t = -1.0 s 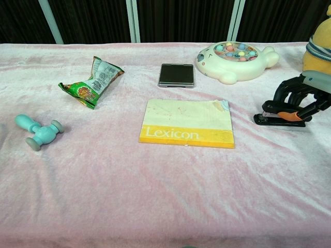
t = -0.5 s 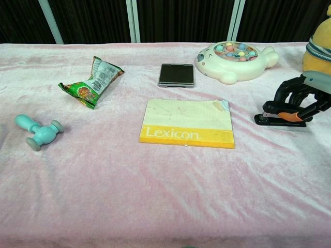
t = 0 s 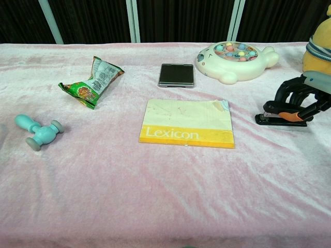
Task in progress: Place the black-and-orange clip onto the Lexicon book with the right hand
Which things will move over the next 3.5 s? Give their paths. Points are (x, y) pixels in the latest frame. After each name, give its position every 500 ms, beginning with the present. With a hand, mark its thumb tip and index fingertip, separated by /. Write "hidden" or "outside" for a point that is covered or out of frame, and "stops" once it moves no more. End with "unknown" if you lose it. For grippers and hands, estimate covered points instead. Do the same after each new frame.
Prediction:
black stapler: (284, 114) (282, 110) (259, 109) (216, 102) (200, 103) (192, 106) (192, 110) (192, 110)
right robot hand: (280, 114)/(277, 103) (279, 110)/(276, 99) (254, 109)/(251, 97) (208, 102)/(206, 90) (191, 101)/(191, 89) (184, 106)/(184, 94) (185, 110)/(183, 96) (193, 99)/(192, 62)

